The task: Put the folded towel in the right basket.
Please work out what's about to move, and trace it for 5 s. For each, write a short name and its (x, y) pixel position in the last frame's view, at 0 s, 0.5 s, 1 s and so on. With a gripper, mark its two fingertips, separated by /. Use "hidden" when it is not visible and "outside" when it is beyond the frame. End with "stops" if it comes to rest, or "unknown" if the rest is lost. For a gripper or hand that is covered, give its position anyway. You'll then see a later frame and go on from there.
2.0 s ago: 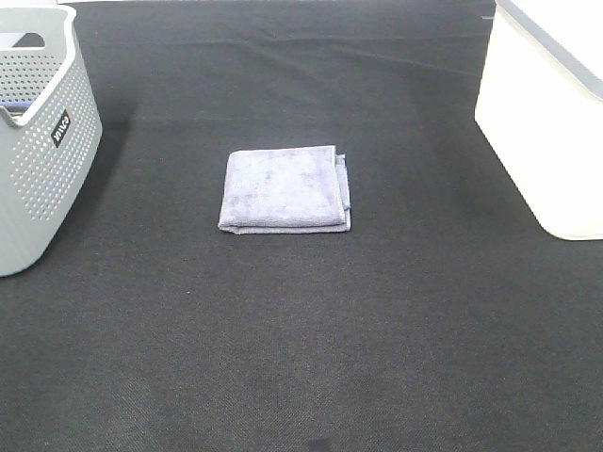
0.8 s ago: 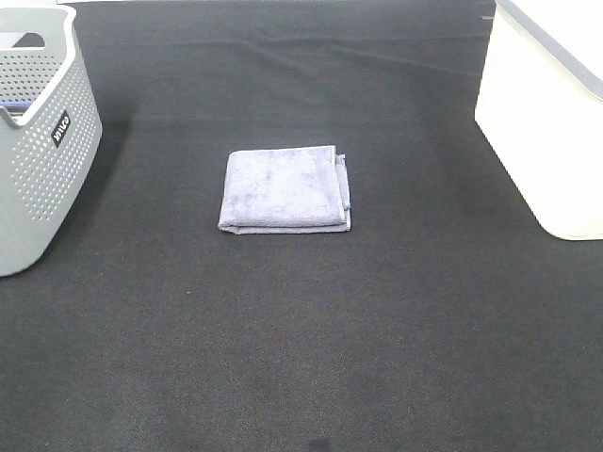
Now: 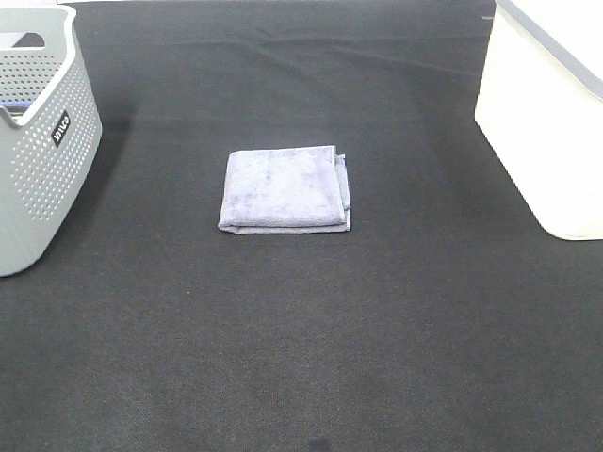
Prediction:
black robot gripper: outside outside outside outside outside outside outside outside outside (327, 166)/(371, 181) (311, 174)/(355, 189)

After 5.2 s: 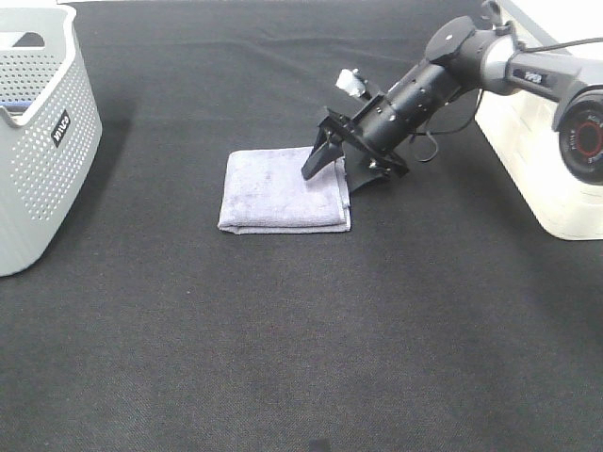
folded lavender towel: (285, 189) (307, 159) (330, 128) (389, 42) (482, 5) hidden hidden hidden hidden hidden hidden
black robot gripper: (305, 178)/(349, 192) (317, 138)/(343, 147) (329, 99)/(337, 102) (382, 9)/(386, 12) outside outside outside outside outside outside outside

